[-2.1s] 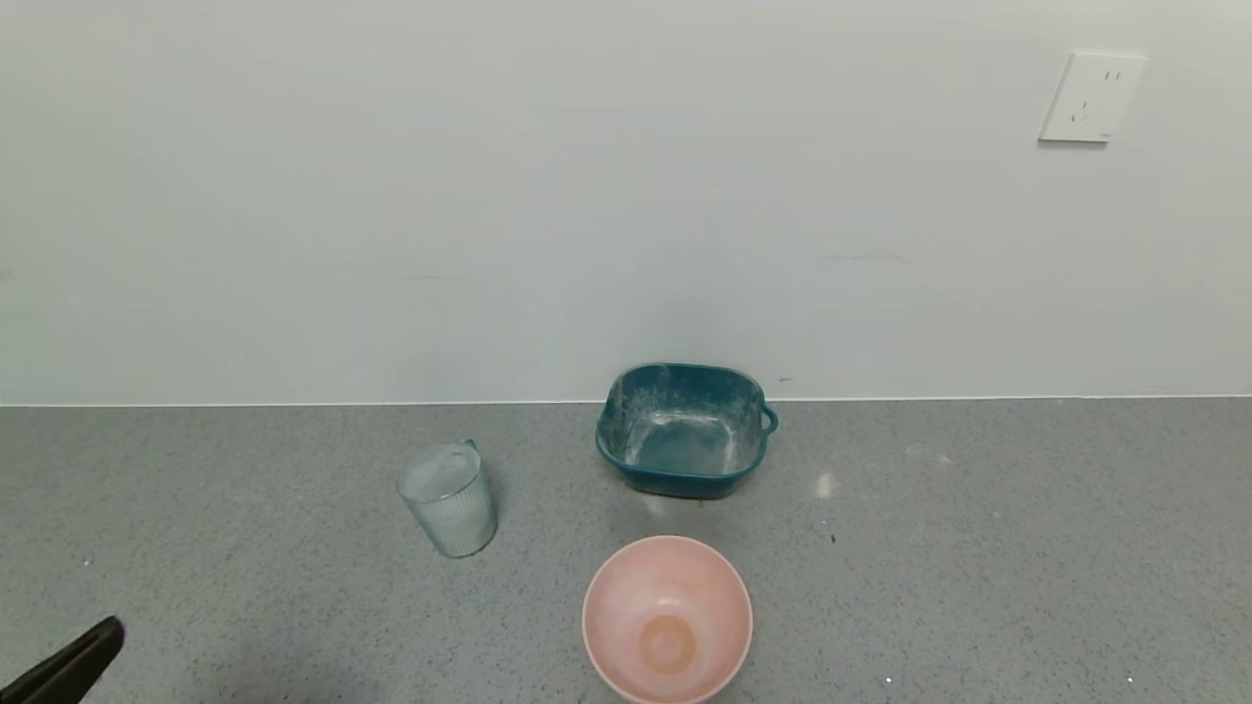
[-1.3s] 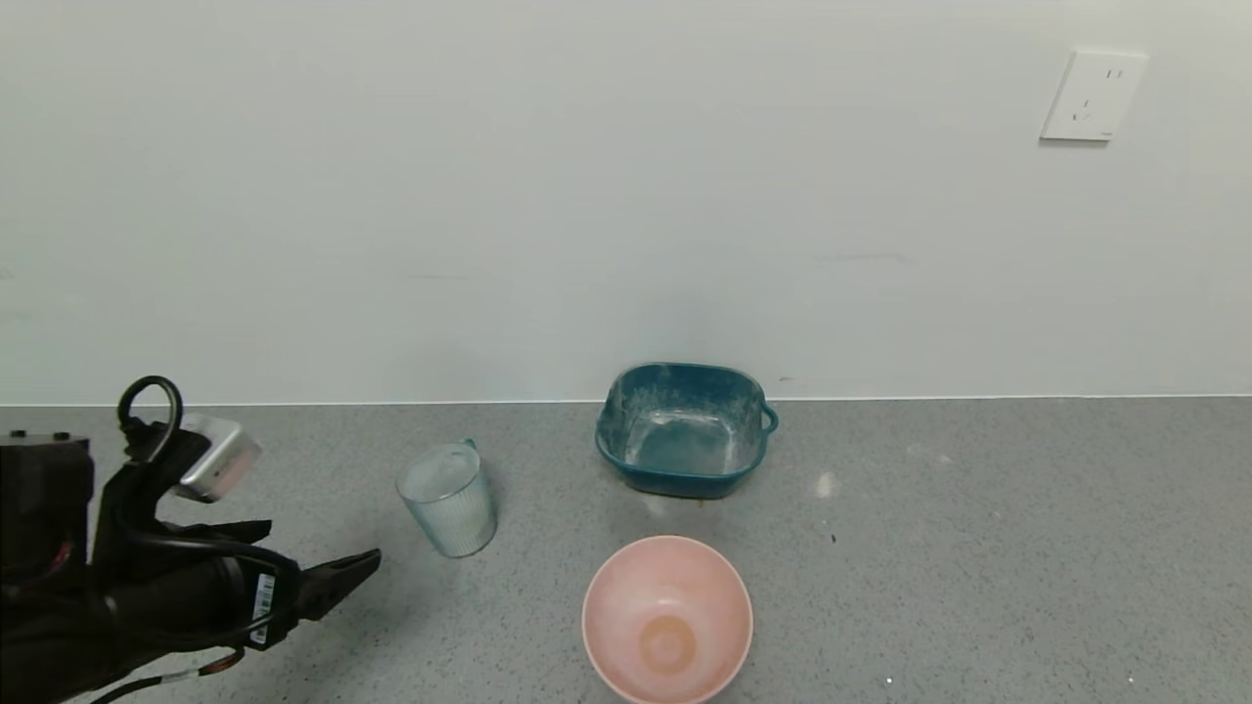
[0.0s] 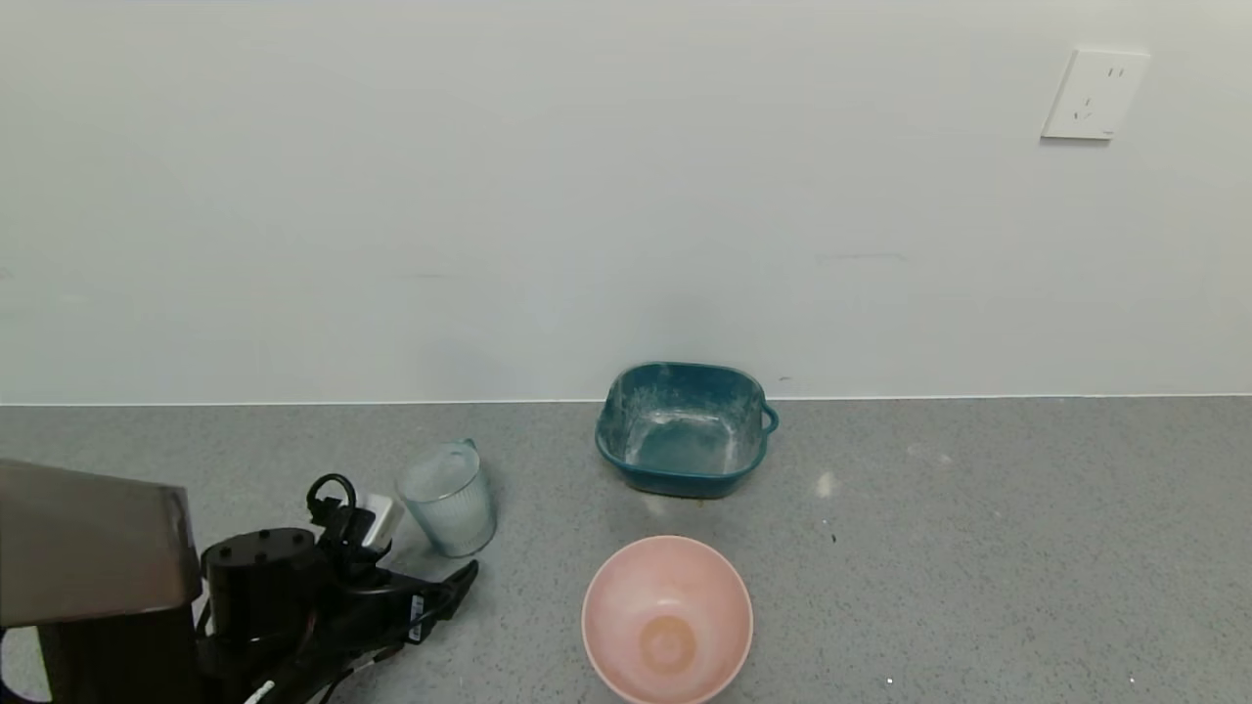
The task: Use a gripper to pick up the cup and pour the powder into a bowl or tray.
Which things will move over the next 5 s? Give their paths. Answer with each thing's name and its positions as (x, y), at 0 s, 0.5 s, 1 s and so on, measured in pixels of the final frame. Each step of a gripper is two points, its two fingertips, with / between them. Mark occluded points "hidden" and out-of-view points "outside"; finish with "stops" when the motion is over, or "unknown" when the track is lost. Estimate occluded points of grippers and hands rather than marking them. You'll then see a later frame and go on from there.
clear ribbed cup: (450, 499) (450, 499) (450, 499) (450, 499) (450, 499) (450, 499) (450, 498) (449, 494) (446, 489) (449, 460) (480, 446)
robot's left gripper: (386, 546)/(469, 564) (395, 554)/(477, 571) (404, 526)/(484, 541) (409, 508)/(489, 521) (413, 503)/(492, 514) (416, 495)/(494, 506) (425, 496)/(485, 504) (425, 493)/(484, 501) (422, 487)/(481, 496) (419, 461)/(480, 474) (441, 430)/(504, 455)

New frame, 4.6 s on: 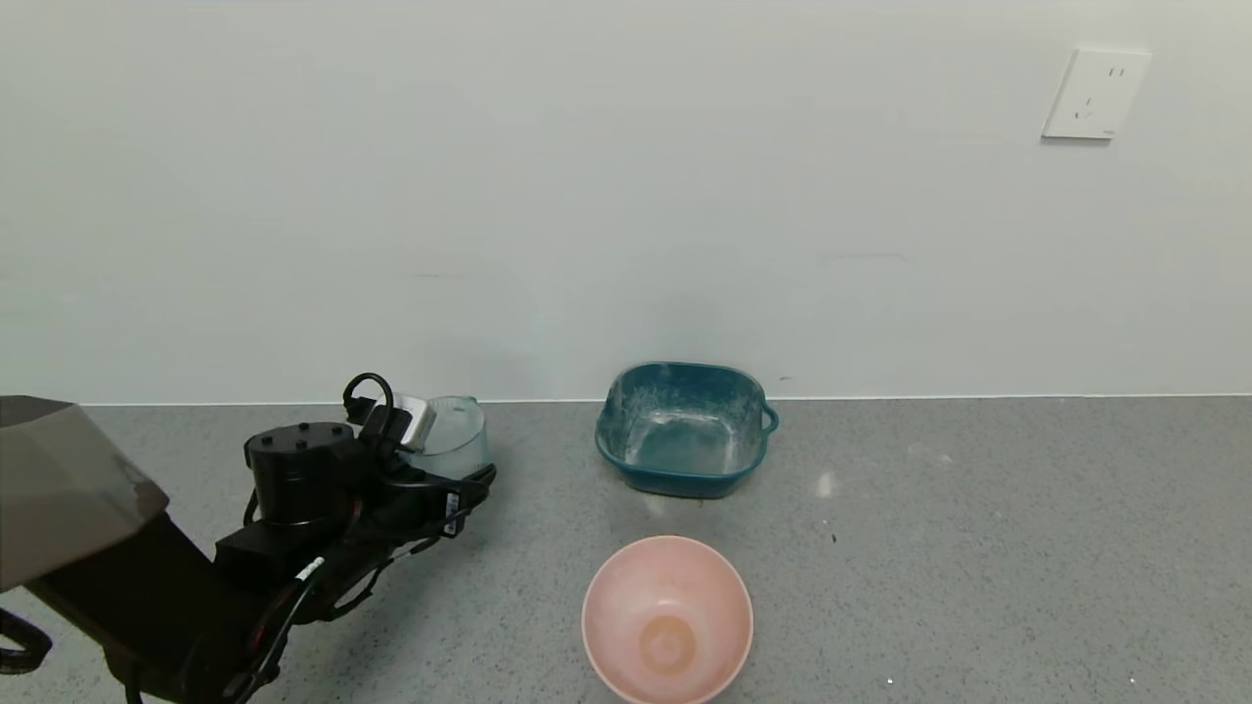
clear ribbed cup: (450, 454) (488, 445) (525, 435) (549, 444) (568, 463) (586, 485) (591, 510) (584, 520) (573, 514) (568, 519) (574, 528)
robot's left gripper: (421, 453)/(482, 468) (445, 425)/(509, 454) (477, 416)/(537, 460) (509, 414)/(562, 471) (536, 434)/(578, 501) (545, 443)/(572, 515) (554, 457)/(566, 531) (558, 465)/(559, 538) (563, 460)/(556, 531) (570, 473)/(551, 543) (578, 481)/(555, 550)

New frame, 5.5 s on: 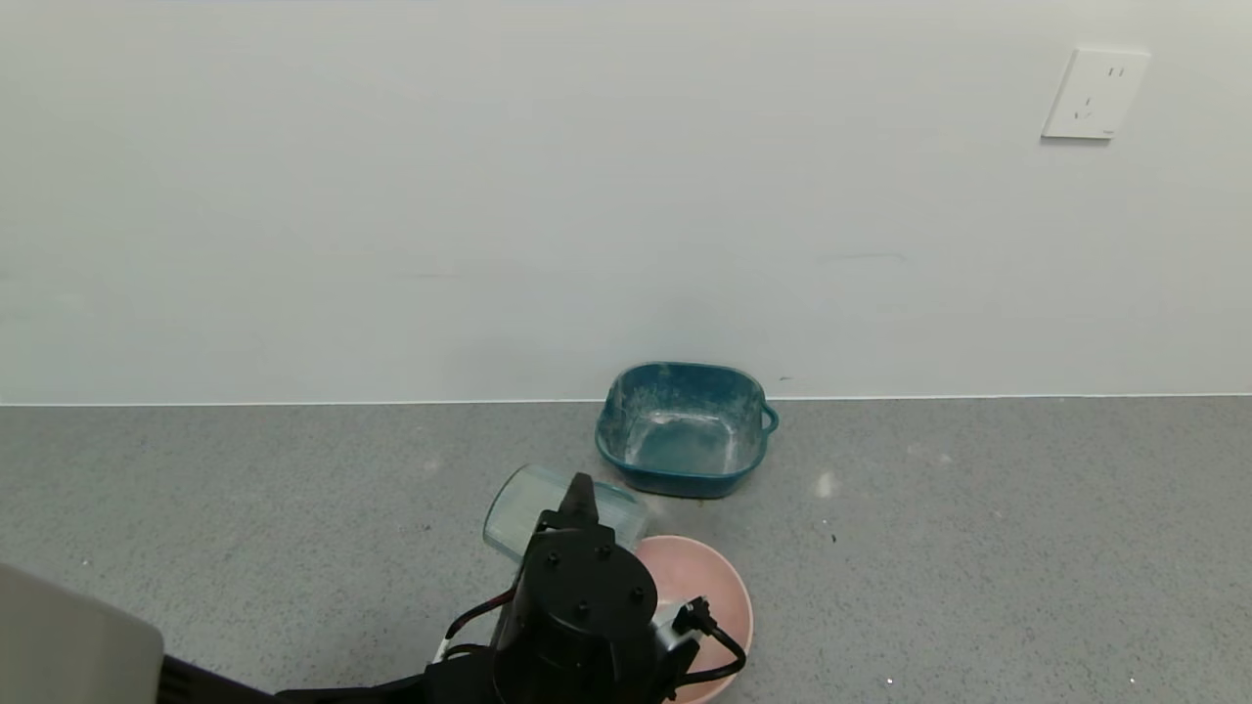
clear ribbed cup: (567, 528) (581, 533) (589, 537) (585, 538) (584, 540) (585, 541) (585, 540) (585, 540) (595, 532) (609, 530) (626, 489)
robot's left gripper: (571, 481)/(545, 550) (589, 487)/(559, 555) (596, 491)/(564, 558) (592, 492)/(559, 559) (592, 495)/(557, 561) (593, 495)/(558, 561) (593, 494)/(558, 561) (592, 494)/(558, 561) (599, 487)/(574, 556) (600, 486)/(601, 558) (603, 449)/(634, 514)

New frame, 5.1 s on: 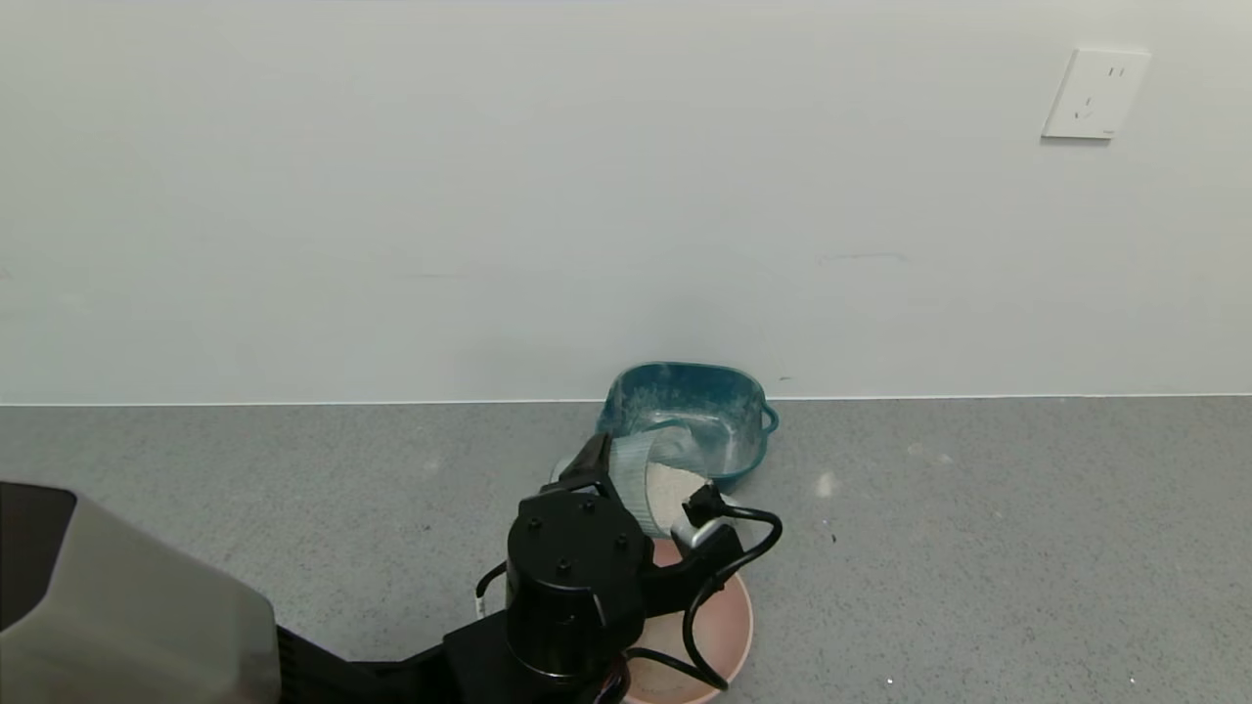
clear ribbed cup: (628, 483) (610, 446) (568, 412) (516, 407) (491, 409) (495, 420) (499, 440) (503, 452) stops
robot's left gripper: (600, 445)/(633, 508) (569, 421)/(617, 477) (519, 390)/(579, 433) (472, 400)/(534, 426) (462, 409)/(522, 422) (468, 421)/(526, 429) (474, 439)/(530, 447) (477, 449)/(532, 456) (478, 452)/(532, 457) (473, 453)/(538, 461) (464, 459)/(535, 468)

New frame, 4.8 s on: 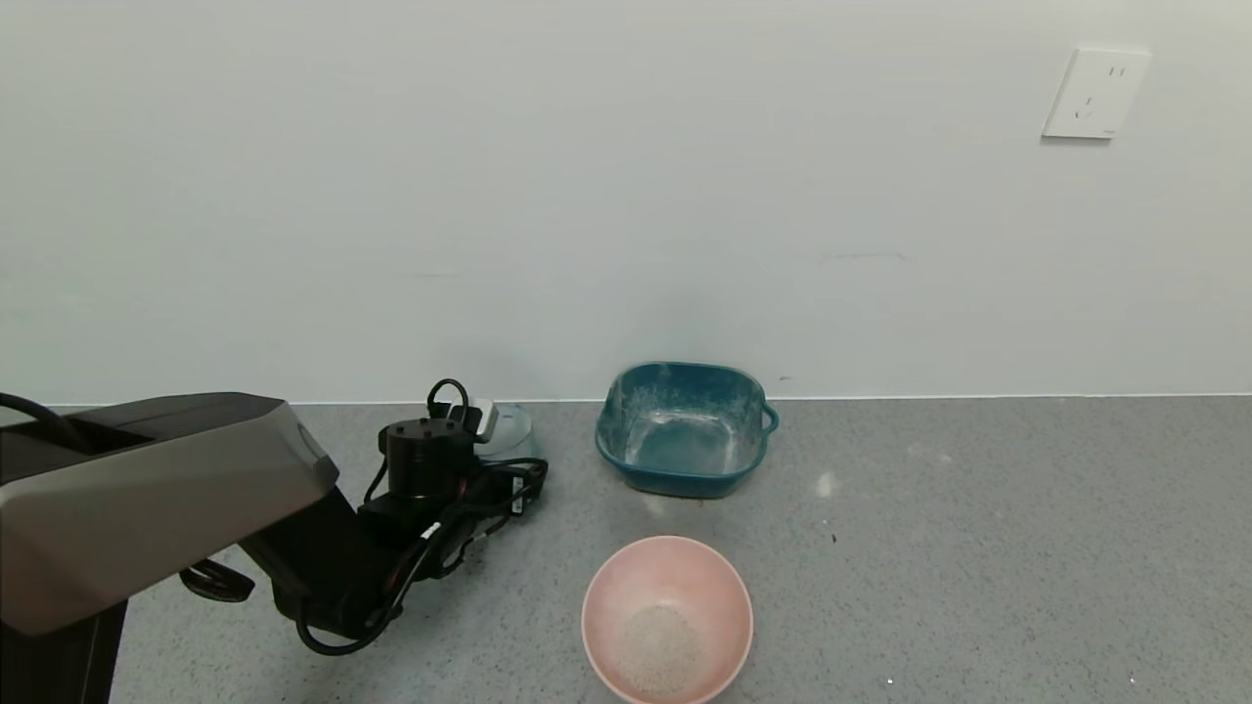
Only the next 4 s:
robot's left gripper: (469, 454)/(538, 462) (444, 450)/(522, 461) (360, 414)/(460, 427) (166, 426)/(311, 437) outside/(107, 543) outside outside outside outside

